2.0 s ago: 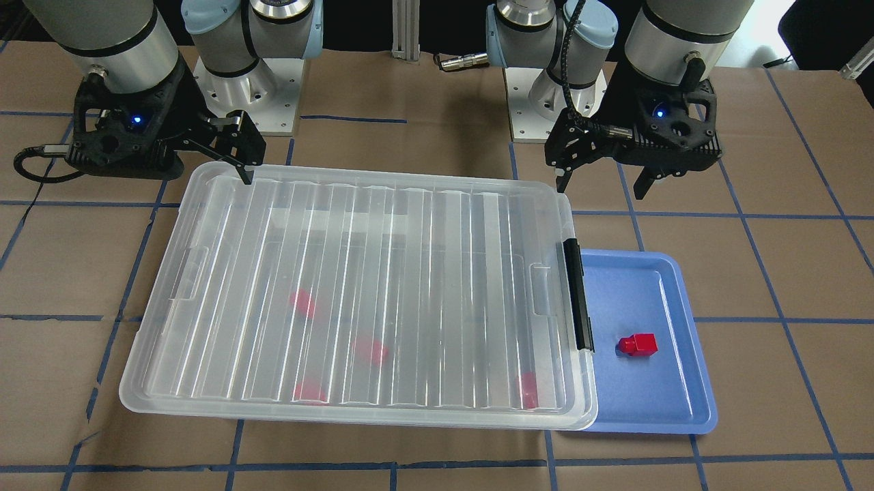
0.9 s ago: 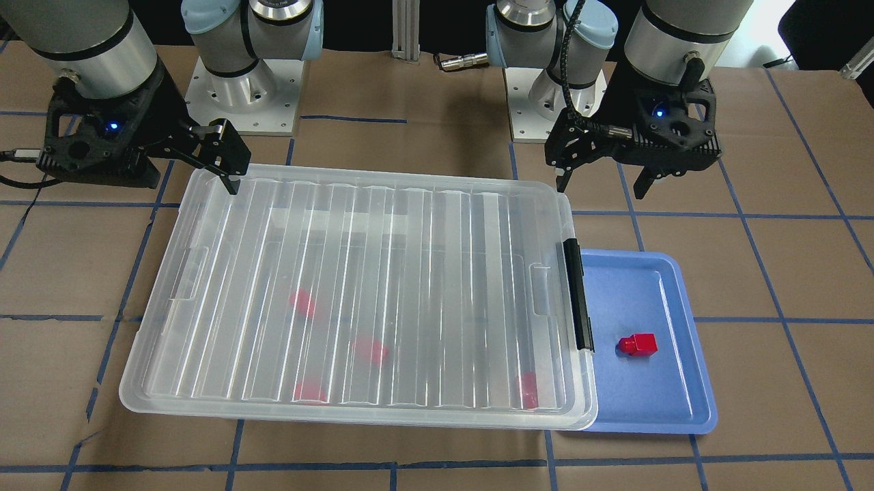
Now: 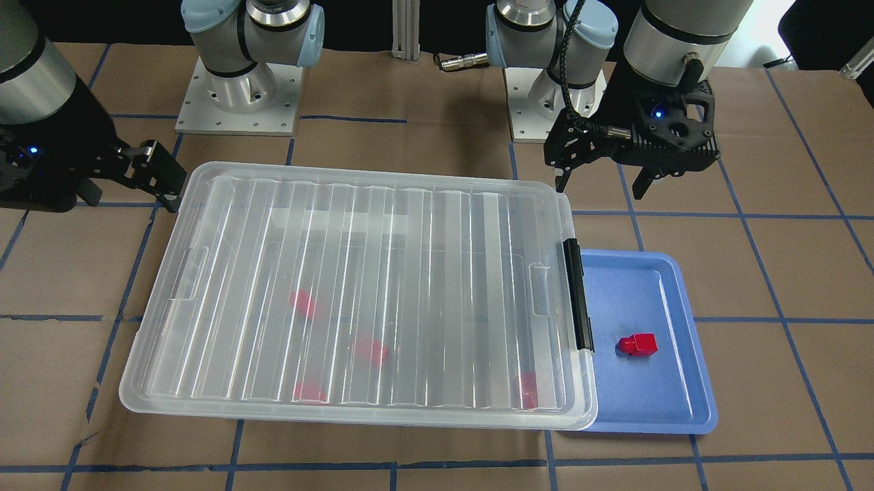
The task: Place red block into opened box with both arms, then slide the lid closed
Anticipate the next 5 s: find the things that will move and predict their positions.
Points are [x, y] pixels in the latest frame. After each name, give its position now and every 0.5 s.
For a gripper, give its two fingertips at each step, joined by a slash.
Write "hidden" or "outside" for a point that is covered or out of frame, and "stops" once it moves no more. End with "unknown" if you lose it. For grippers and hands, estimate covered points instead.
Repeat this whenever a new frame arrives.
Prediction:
clear plastic lid: [369, 291] [369, 291] [369, 291] [346, 289] [322, 287] [286, 284] [250, 280] [222, 278] [198, 276] stops
robot's left gripper: [632, 195]/[561, 189] [631, 196]/[561, 189] [631, 196]/[560, 190] [633, 195]/[562, 188] [633, 201]/[564, 184] [634, 212]/[571, 181] [627, 215]/[578, 172] [645, 211]/[599, 169] [652, 208]/[615, 163] [681, 227]/[653, 178] [687, 279]/[669, 228]
robot's right gripper: [174, 206]/[102, 199] [172, 243]/[110, 235] [186, 244]/[127, 239] [180, 245]/[119, 241] [144, 247]/[83, 245] [103, 243]/[41, 241] [69, 238]/[8, 234] [39, 233]/outside [21, 227]/outside [1, 223]/outside [48, 213]/outside

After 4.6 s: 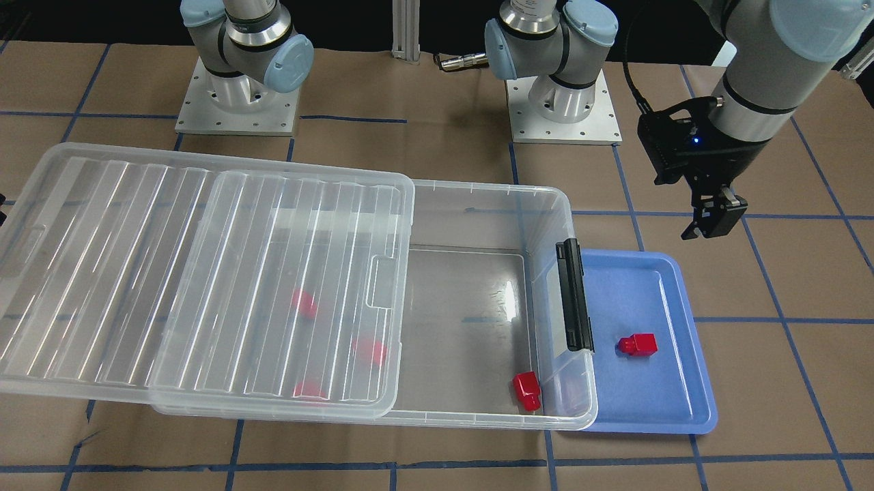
red block: [638, 345] [638, 345] [638, 345] [638, 345] [639, 343] [640, 342] [621, 333] [584, 319] [547, 305] [520, 301] [506, 308]
robot's left gripper: [684, 235]/[659, 186] [684, 292]/[668, 241] [664, 341]/[654, 290] [649, 360]/[640, 312] [639, 368]/[631, 326] [638, 358]/[634, 339] [650, 331]/[645, 312] [651, 289]/[646, 268] [584, 299]/[580, 277] [508, 313]/[505, 292] [490, 318]/[488, 299]
robot's right gripper: [1, 222]/outside [73, 209]/outside [214, 185]/[139, 180] [250, 172]/[179, 167] stops

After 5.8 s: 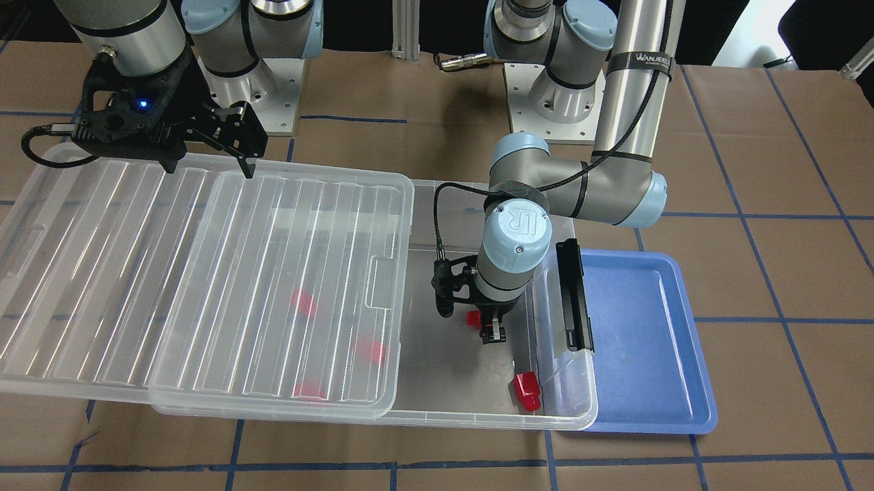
clear plastic lid: [198, 276] [198, 276] [198, 276] [198, 276] [198, 276] [198, 276] [207, 276] [216, 277] [234, 279] [262, 280] [291, 282]
robot's left gripper: [485, 333]/[482, 307] [493, 334]/[486, 285] [512, 286]/[500, 233] [540, 254]/[509, 200] [590, 230]/[533, 189] [622, 197]/[551, 176] [648, 180]/[576, 172] stops
robot's right gripper: [248, 172]/[177, 167] [206, 181]/[134, 176] [62, 195]/outside outside outside outside outside [24, 231]/outside [40, 232]/outside [68, 234]/[8, 232] [99, 234]/[39, 234]

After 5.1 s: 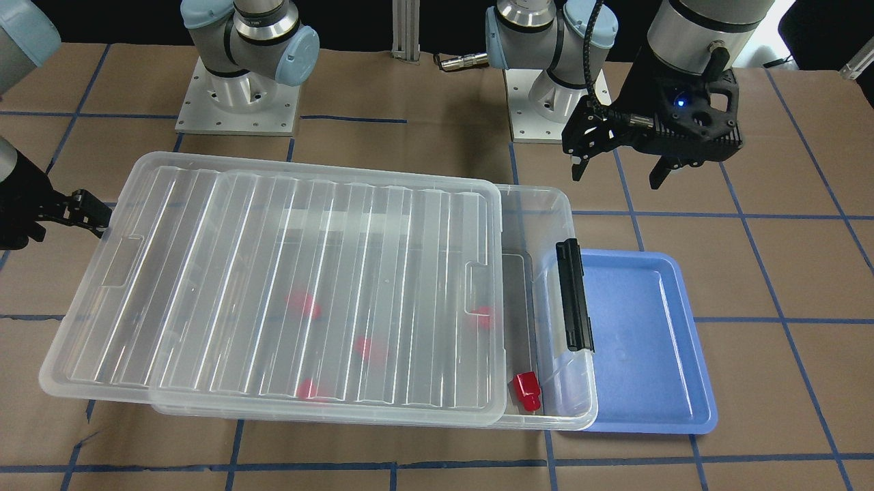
clear plastic lid: [298, 282] [325, 284] [349, 286] [371, 286] stops
robot's right gripper: [105, 235]/[45, 235] [132, 239]/[73, 241] [153, 242]/[97, 243] [175, 242]/[120, 245] [182, 243]/[126, 246] [164, 229]/[100, 233] [212, 199]/[144, 203] [261, 175]/[192, 174] [256, 159]/[185, 156] stops

